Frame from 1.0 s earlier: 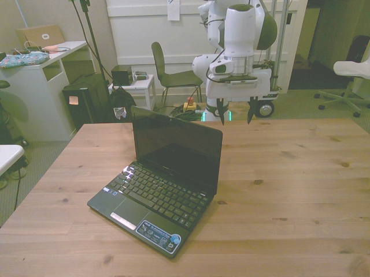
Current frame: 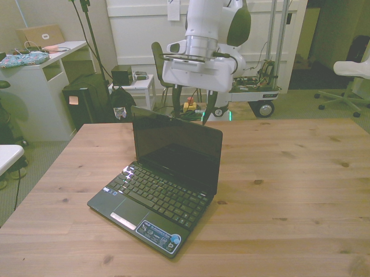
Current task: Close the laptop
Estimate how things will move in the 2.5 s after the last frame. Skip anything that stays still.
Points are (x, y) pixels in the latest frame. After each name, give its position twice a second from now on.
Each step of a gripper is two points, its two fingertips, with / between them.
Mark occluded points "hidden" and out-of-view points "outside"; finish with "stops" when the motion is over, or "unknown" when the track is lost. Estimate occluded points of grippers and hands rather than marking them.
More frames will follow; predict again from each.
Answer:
black laptop: (161, 182) (161, 182) (161, 182) (160, 183) (156, 188) (151, 201)
robot gripper: (176, 120)/(203, 125) (171, 122)/(194, 126) (166, 123)/(184, 127) (163, 125)/(169, 126) (143, 134)/(146, 135) (120, 160)/(123, 162)

